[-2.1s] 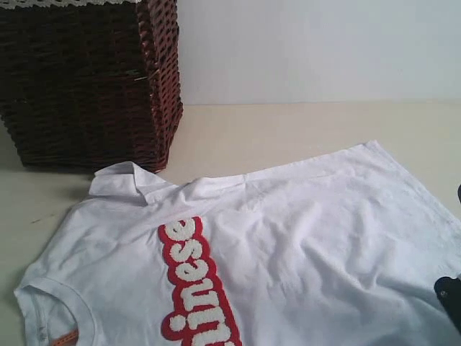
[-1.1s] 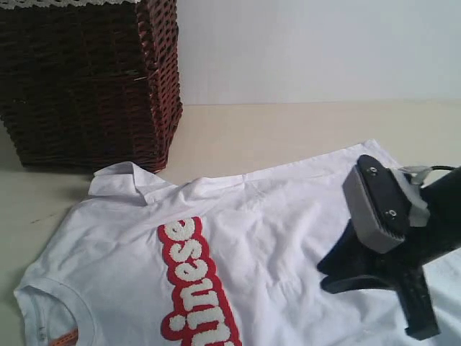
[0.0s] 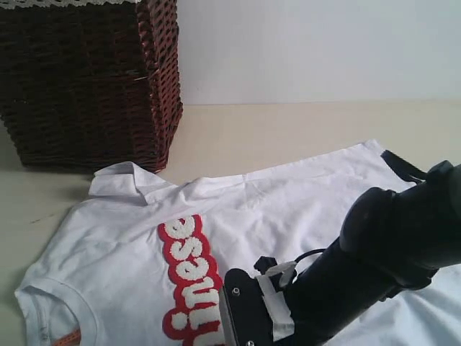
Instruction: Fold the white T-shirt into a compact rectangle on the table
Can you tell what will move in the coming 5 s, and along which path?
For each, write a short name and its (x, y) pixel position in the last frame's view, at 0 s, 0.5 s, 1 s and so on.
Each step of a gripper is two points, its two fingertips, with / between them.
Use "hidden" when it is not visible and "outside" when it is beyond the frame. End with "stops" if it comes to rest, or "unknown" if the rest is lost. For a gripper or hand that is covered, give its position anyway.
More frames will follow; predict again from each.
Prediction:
white T-shirt with red lettering: (259, 262) (255, 250) (254, 259) (254, 255) (254, 254) (254, 255) (254, 255) (254, 255) (254, 255) (251, 264) (250, 269)
robot's right gripper: outside (197, 286)/(201, 278) (224, 338)/(224, 328) (227, 288)/(237, 254) (205, 299)/(197, 245) outside/(159, 319) (98, 307)/(98, 306) outside/(104, 342) outside/(116, 331) outside (117, 269)/(117, 265)

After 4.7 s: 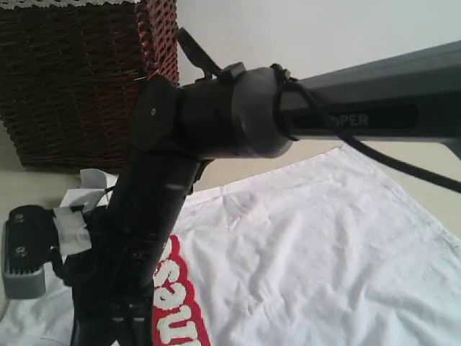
robot's right gripper: outside (136, 288)/(140, 261) (96, 252)/(111, 209) outside outside outside outside outside outside outside outside

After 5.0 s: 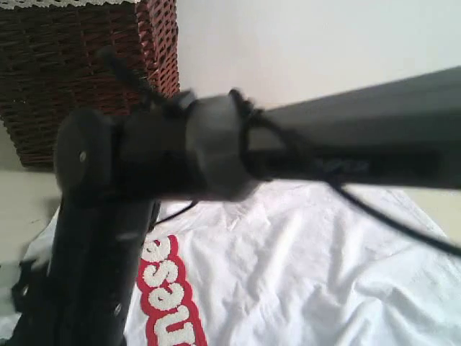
white T-shirt with red lettering: (249, 270) (249, 270) (252, 262) (254, 257) (255, 257) (260, 256) (274, 256) (284, 257) (288, 258) stops
robot's right gripper: outside (144, 230)/(144, 230) (181, 219)/(181, 218) (187, 197)/(187, 197) (289, 161)/(289, 161) (344, 181)/(344, 181) (380, 192)/(380, 192) (411, 188)/(411, 188) (291, 124)/(293, 123) (197, 161)/(208, 148) (210, 190)/(218, 180)

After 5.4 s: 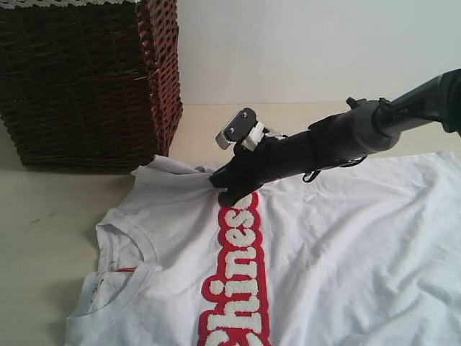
robot's right gripper: (214, 180)/(215, 179) (209, 214)/(218, 201) (188, 191)/(198, 171) (205, 278)/(205, 277) (199, 290)/(199, 289) (195, 163)/(201, 152) (166, 188)/(183, 175) (209, 169)/(211, 168) (215, 171)/(232, 154) (204, 140)/(227, 123) (206, 146)/(216, 139)

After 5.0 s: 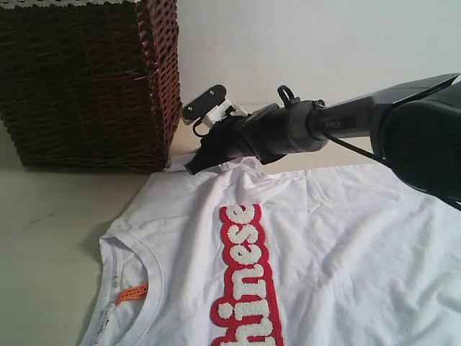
white T-shirt with red lettering: (292, 260) (294, 261) (295, 261) (295, 262) (295, 263) (294, 263) (294, 264) (294, 263) (293, 259) (294, 250) (294, 250)
robot's right gripper: (206, 146)/(216, 139) (243, 119)/(243, 119) (199, 210)/(199, 210) (214, 263)/(214, 263) (192, 233)/(193, 221) (193, 212)/(201, 196) (218, 162)/(229, 150) (221, 149)/(232, 140) (219, 190)/(219, 190) (232, 155)/(232, 155) (212, 143)/(223, 132)

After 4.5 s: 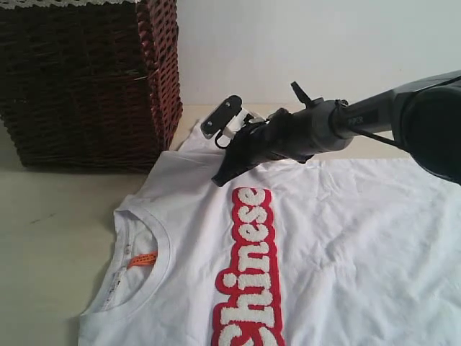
robot's right gripper: (232, 155)/(232, 155) (212, 143)/(223, 132) (441, 190)/(424, 168) outside outside outside outside outside outside stops

